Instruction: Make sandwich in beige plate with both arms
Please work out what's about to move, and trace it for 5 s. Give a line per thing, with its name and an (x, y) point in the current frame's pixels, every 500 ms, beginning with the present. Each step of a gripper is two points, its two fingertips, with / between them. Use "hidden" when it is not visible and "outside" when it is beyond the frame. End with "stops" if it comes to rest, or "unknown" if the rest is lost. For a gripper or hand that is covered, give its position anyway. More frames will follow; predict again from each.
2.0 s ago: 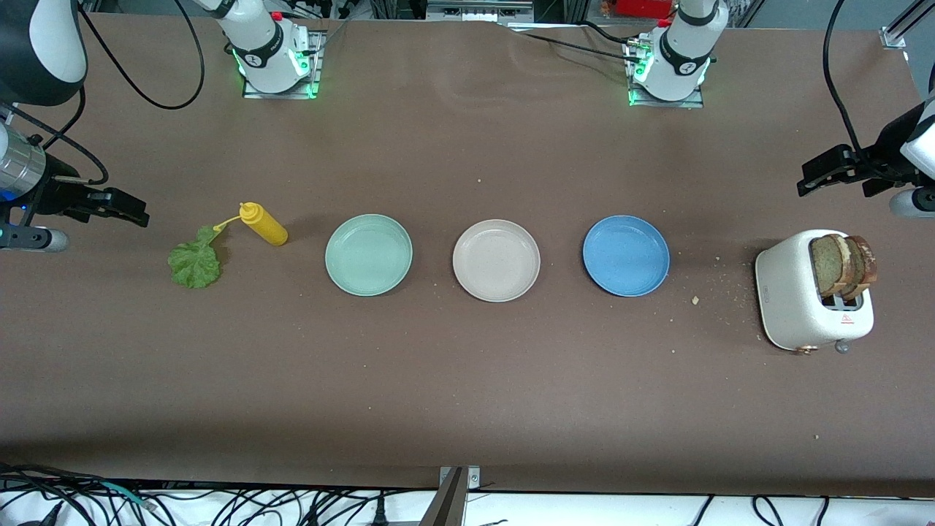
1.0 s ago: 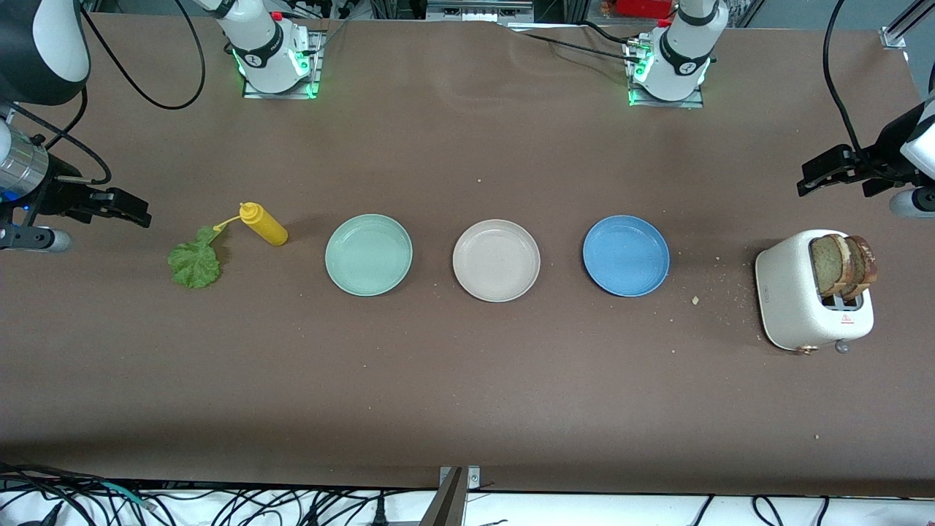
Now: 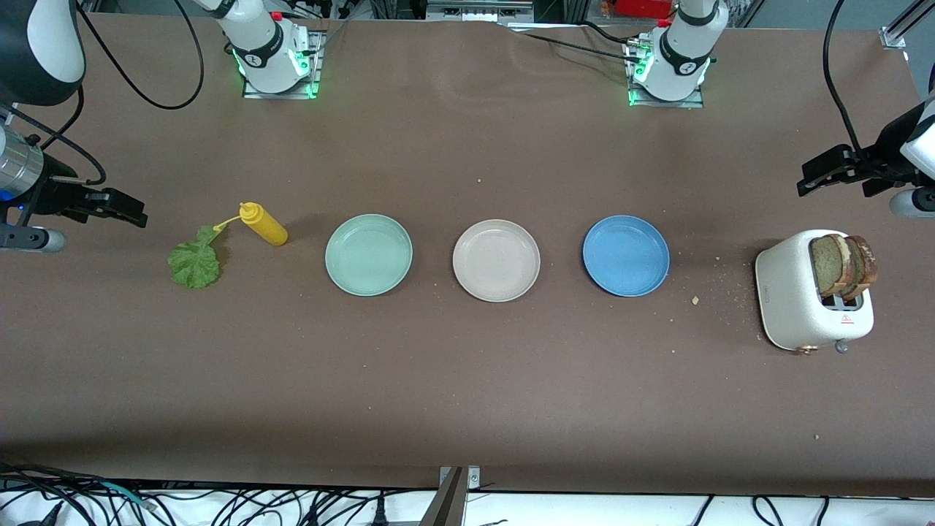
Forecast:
robot's left gripper: (801, 190)/(862, 190) (801, 190)/(862, 190) (801, 190)/(862, 190) (801, 190)/(862, 190) (801, 190)/(862, 190) (801, 190)/(862, 190) (801, 190)/(862, 190) (801, 189)/(862, 190) (802, 189)/(862, 190) (811, 190)/(873, 190) (826, 202)/(886, 205)

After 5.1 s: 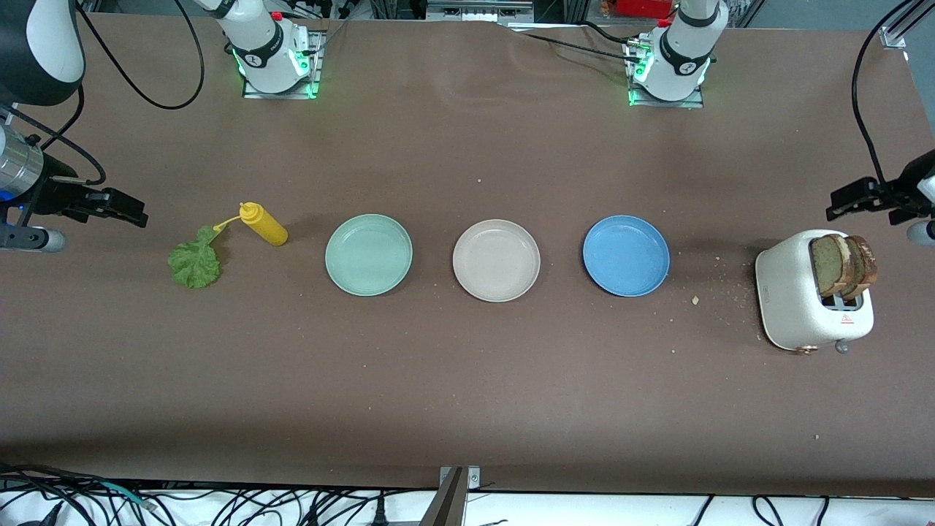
bread slice: (828, 267) (828, 267) (828, 267) (828, 267) (828, 267) (829, 267) (831, 266) (839, 250) (771, 239) (622, 233) (539, 256)
robot's left gripper: (830, 214)/(888, 218) (828, 245)/(882, 250) (818, 255)/(869, 259) (812, 259)/(861, 264) (806, 262)/(853, 267) (810, 264)/(844, 268) (833, 259)/(839, 259) (864, 242)/(870, 244) (785, 233)/(789, 234) (632, 231)/(634, 233) (538, 259)/(540, 260)

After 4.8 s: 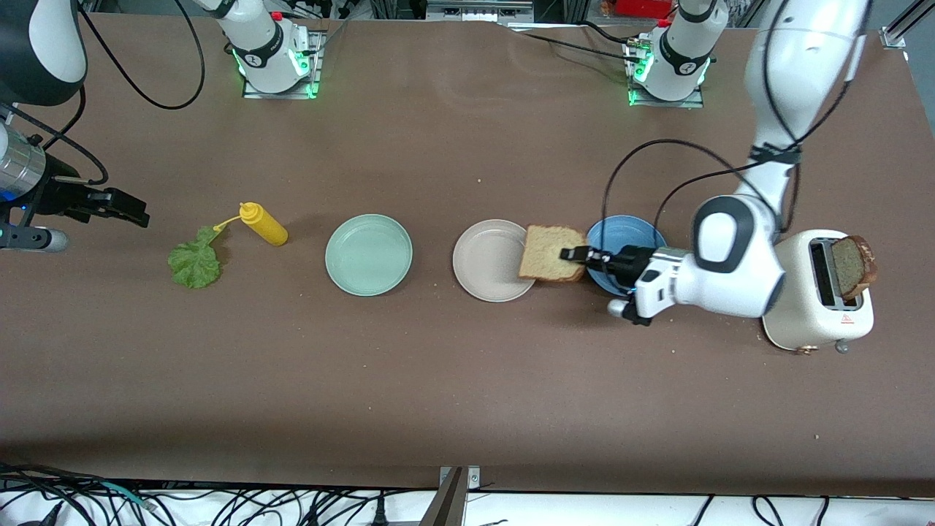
bread slice: (552, 254) (514, 258) (505, 257) (499, 256) (501, 264) stops
robot's left gripper: (565, 251)/(567, 253) (520, 259)/(521, 260) (509, 254)/(511, 255) (506, 253)/(508, 255) (507, 264)/(525, 276) (541, 282)/(565, 296) (647, 289)/(682, 302) (735, 270)/(777, 281) (773, 222)/(821, 233) (794, 213)/(850, 220) (801, 198)/(859, 205)
robot's right gripper: (90, 217)/(143, 222) (90, 217)/(143, 222) (90, 217)/(143, 222) (90, 217)/(143, 222) (90, 217)/(143, 221) (91, 217)/(144, 221) (93, 217)/(147, 215) (127, 219)/(172, 194) (171, 213)/(198, 176) (192, 209)/(209, 170) (220, 223)/(233, 186)

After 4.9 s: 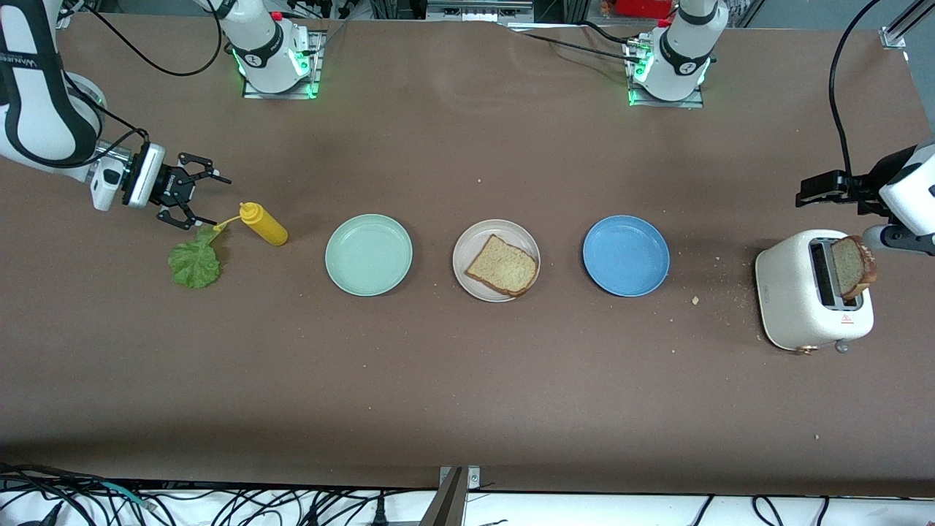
yellow mustard bottle: (263, 224) (263, 224) (263, 224) (263, 224) (263, 224) (262, 227) (268, 238) (287, 255) (306, 273) (332, 274) (360, 269)
robot's right gripper: (218, 221)/(231, 184) (227, 223)/(239, 187) (245, 229)/(257, 193) (250, 234)/(262, 199) (260, 245)/(271, 210) (272, 247)/(282, 215) (282, 246)/(284, 237) (293, 268)/(295, 261) (309, 285)/(311, 280) (328, 282)/(330, 277) (357, 276)/(358, 271)

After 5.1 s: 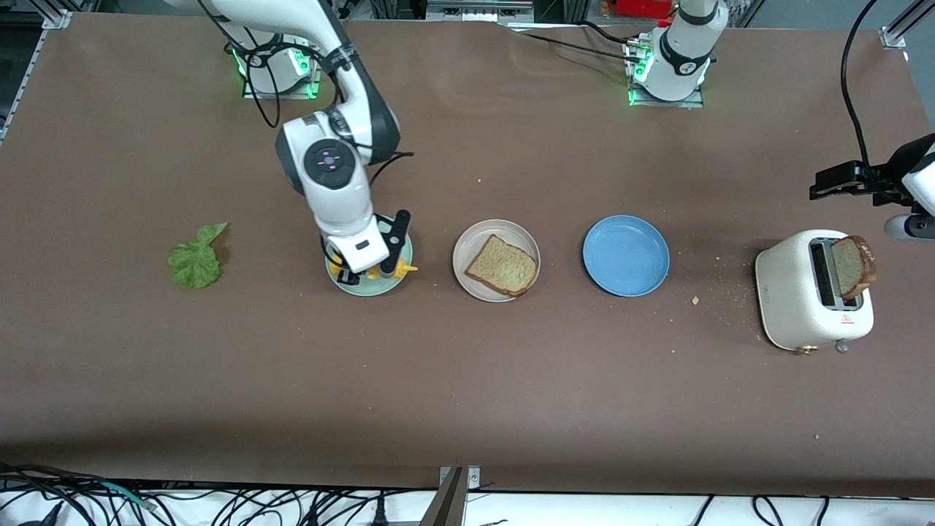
yellow mustard bottle: (368, 267) (401, 260) (421, 257) (433, 250) (426, 257) (356, 281) (314, 291) (273, 281) (239, 257) (219, 236) (230, 235)
robot's right gripper: (359, 273)/(361, 268) (389, 267)/(391, 262) (404, 260)/(405, 257) (413, 256)/(414, 252) (404, 264)/(405, 261) (342, 287)/(345, 282) (303, 294)/(305, 288) (270, 285)/(272, 279) (252, 259)/(254, 253) (239, 244)/(240, 238) (250, 240)/(251, 235)

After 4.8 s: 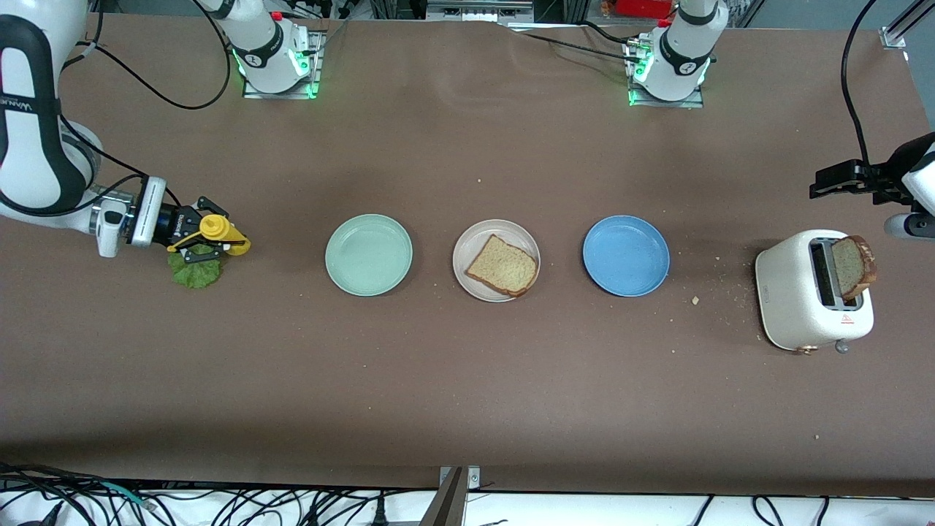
yellow mustard bottle: (225, 235) (241, 234) (257, 234) stops
robot's right gripper: (246, 242)/(247, 237) (269, 237)/(270, 232) (278, 240)/(279, 235) (276, 253)/(282, 232) (271, 263)/(281, 227) (241, 264)/(254, 229) (177, 262)/(198, 229) (164, 265)/(195, 244) (171, 258)/(202, 241) (186, 257)/(207, 246) (197, 253)/(202, 251)

